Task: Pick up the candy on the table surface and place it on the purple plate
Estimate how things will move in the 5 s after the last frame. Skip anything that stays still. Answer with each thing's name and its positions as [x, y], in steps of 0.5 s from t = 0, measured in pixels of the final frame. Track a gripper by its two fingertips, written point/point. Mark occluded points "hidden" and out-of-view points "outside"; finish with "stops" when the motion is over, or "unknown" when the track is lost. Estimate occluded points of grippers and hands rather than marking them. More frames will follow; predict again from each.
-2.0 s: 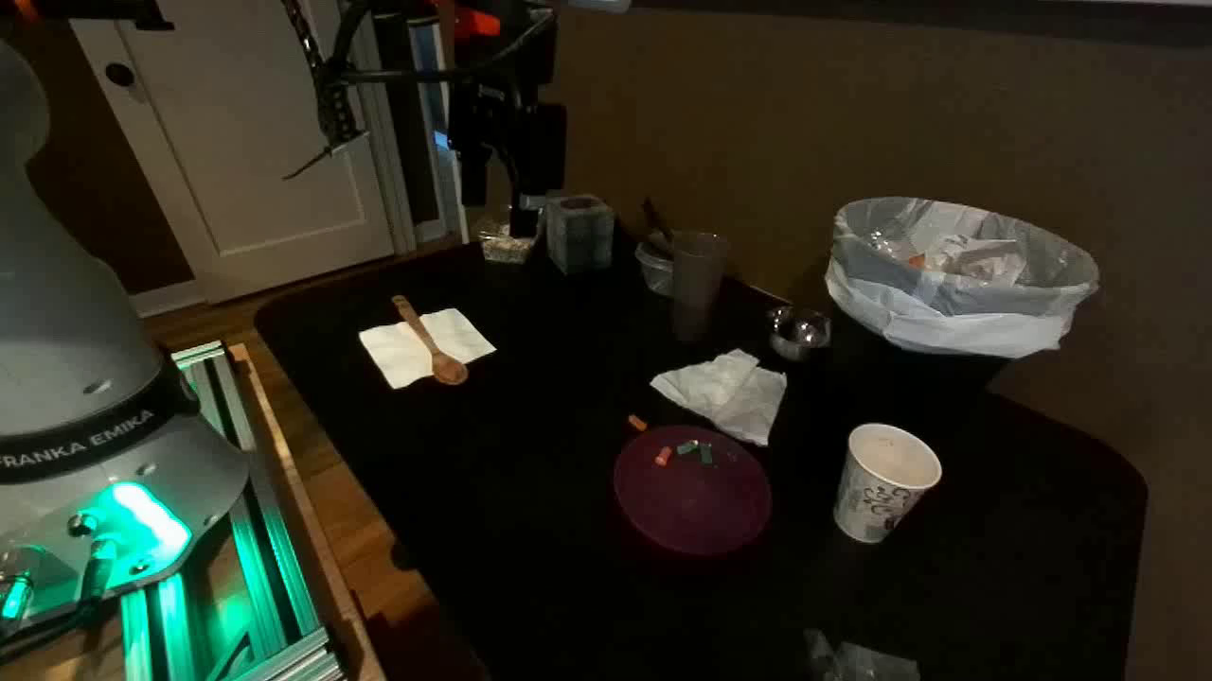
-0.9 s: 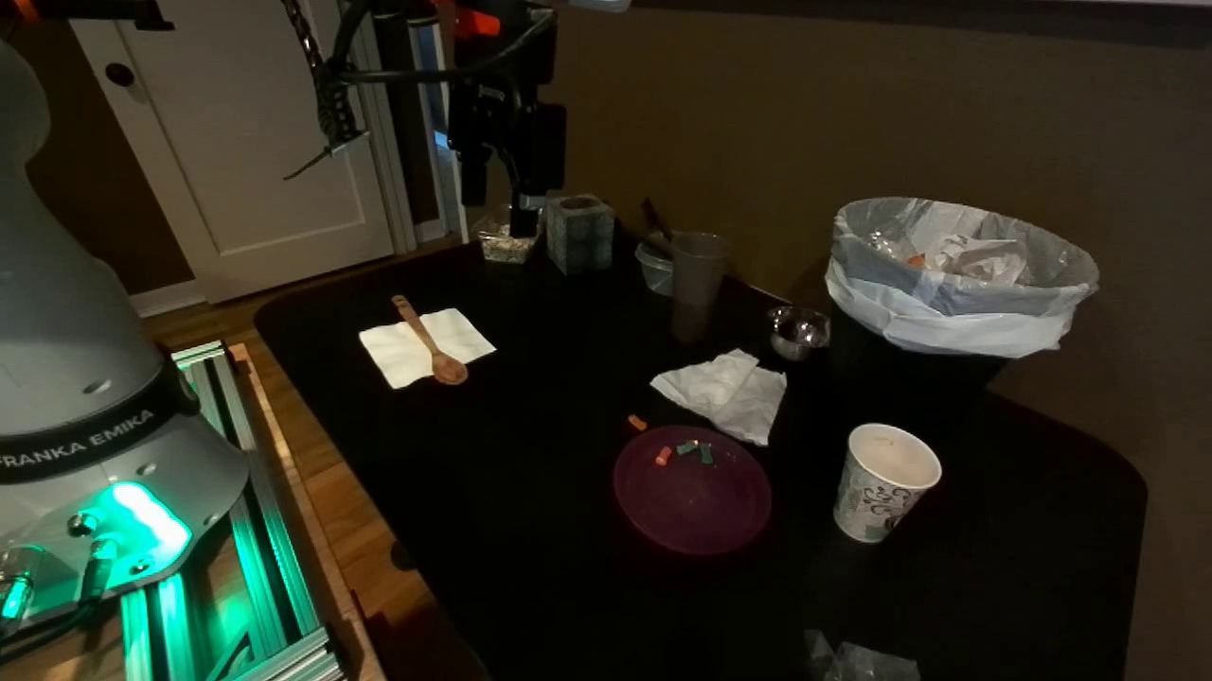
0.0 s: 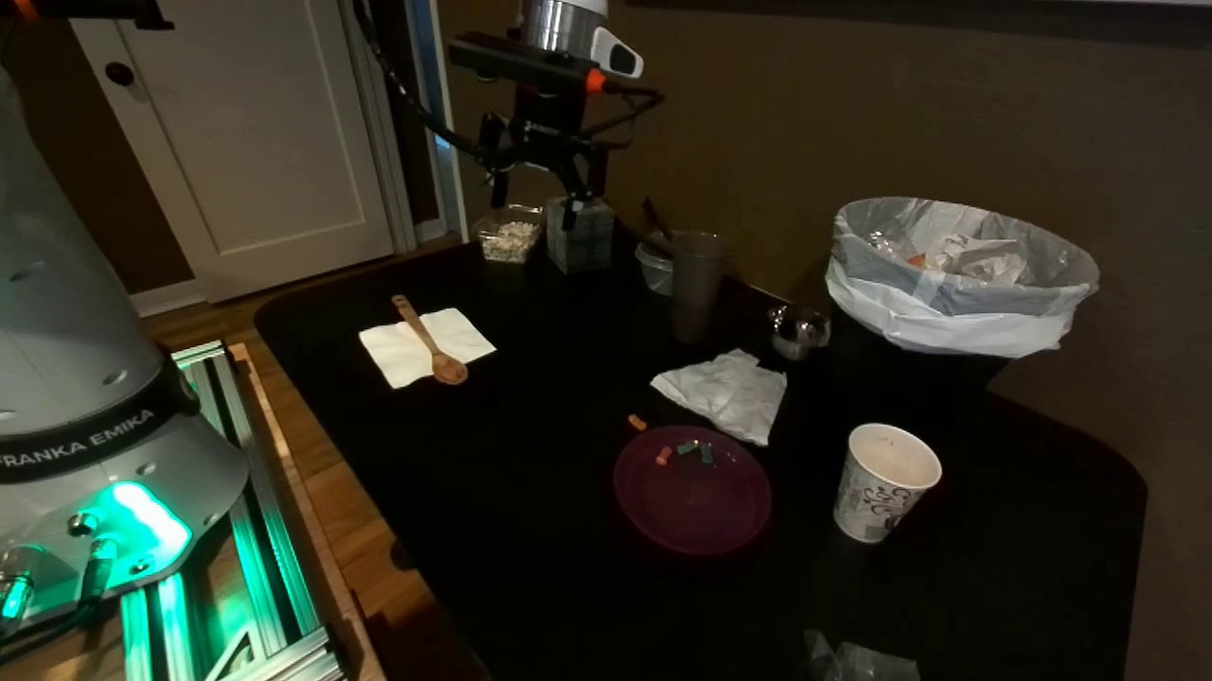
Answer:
gripper: [567, 230]/[502, 210] [576, 229]/[510, 210] [615, 259]/[544, 237] [626, 303]/[558, 276] [629, 333]/[561, 319] [608, 349]/[542, 338] [636, 342]/[573, 344] [644, 375]/[586, 381] [649, 372]/[591, 381] [665, 393]/[614, 401] [661, 422]/[619, 428]

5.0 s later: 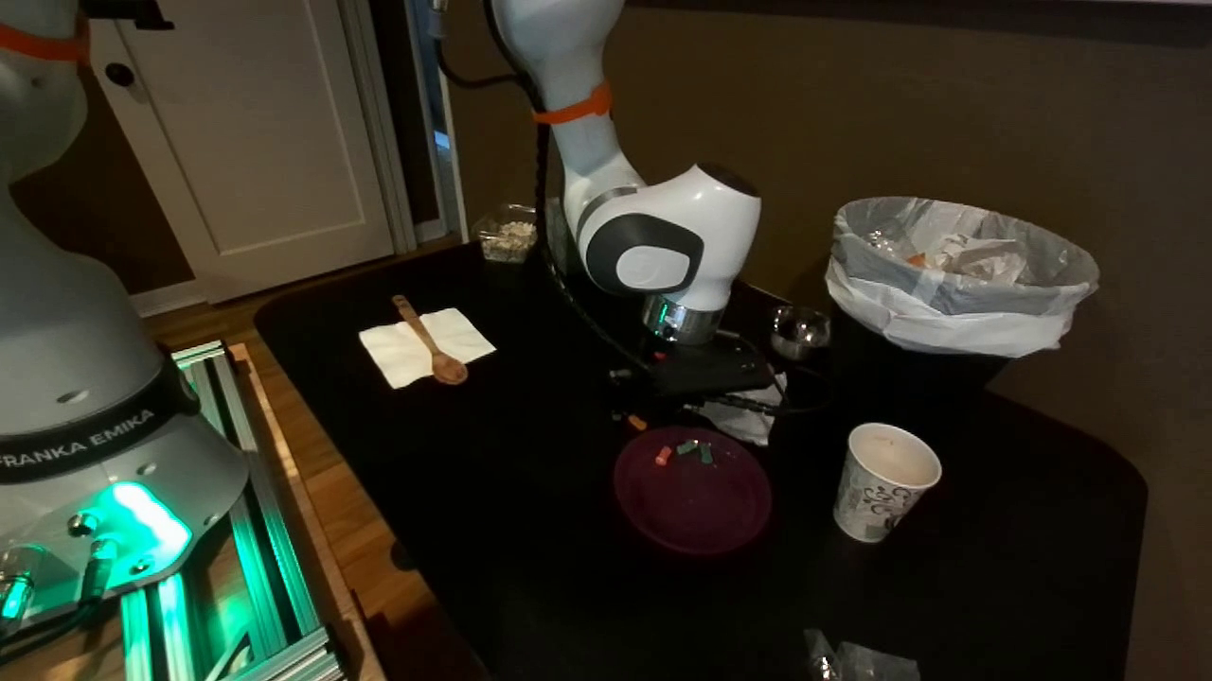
orange candy: [636, 422] [636, 422] [635, 423] [634, 424] [665, 431] [697, 439] [731, 454] [720, 452] [703, 452] [647, 466] [627, 471]
gripper: [661, 422]/[619, 428] [653, 423]/[617, 429] [648, 422]/[620, 427] [638, 423]/[626, 425] [634, 409]/[629, 410] [706, 373]/[701, 374] [727, 439]/[719, 440] [723, 447]/[677, 452] [704, 447]/[638, 453] [648, 468]/[586, 469] [630, 472]/[569, 472]

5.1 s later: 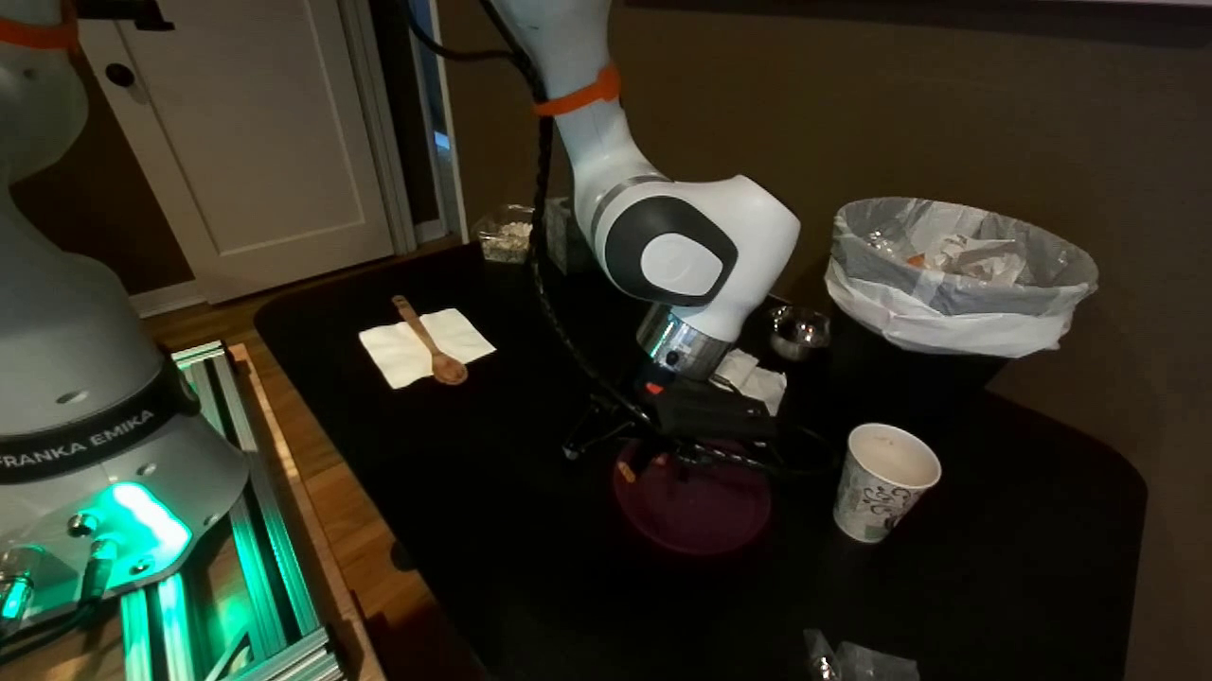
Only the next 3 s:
gripper: [629, 472]/[569, 472] [626, 474]/[566, 474] [623, 476]/[564, 477] [617, 478]/[560, 479] [615, 475]/[559, 477] [633, 459]/[576, 462] [656, 441]/[597, 447]

